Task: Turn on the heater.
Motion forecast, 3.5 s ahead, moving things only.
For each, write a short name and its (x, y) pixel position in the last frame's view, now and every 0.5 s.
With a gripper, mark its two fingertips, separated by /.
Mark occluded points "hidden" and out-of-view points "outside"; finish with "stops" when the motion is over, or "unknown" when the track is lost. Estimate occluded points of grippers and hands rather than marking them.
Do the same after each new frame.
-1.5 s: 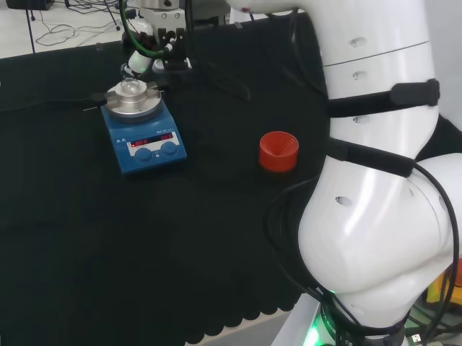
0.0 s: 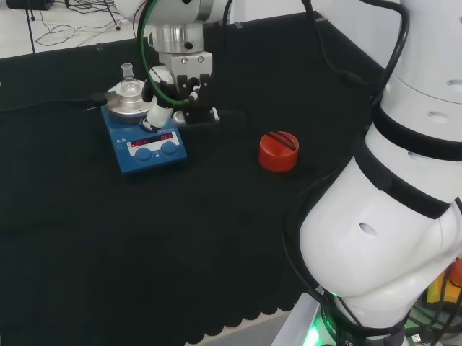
robot gripper: (147, 130)/(167, 125) (150, 139)/(169, 132) (153, 148)/(170, 139) (155, 156)/(171, 144) (156, 158)/(172, 146) (157, 160)/(173, 147) stops

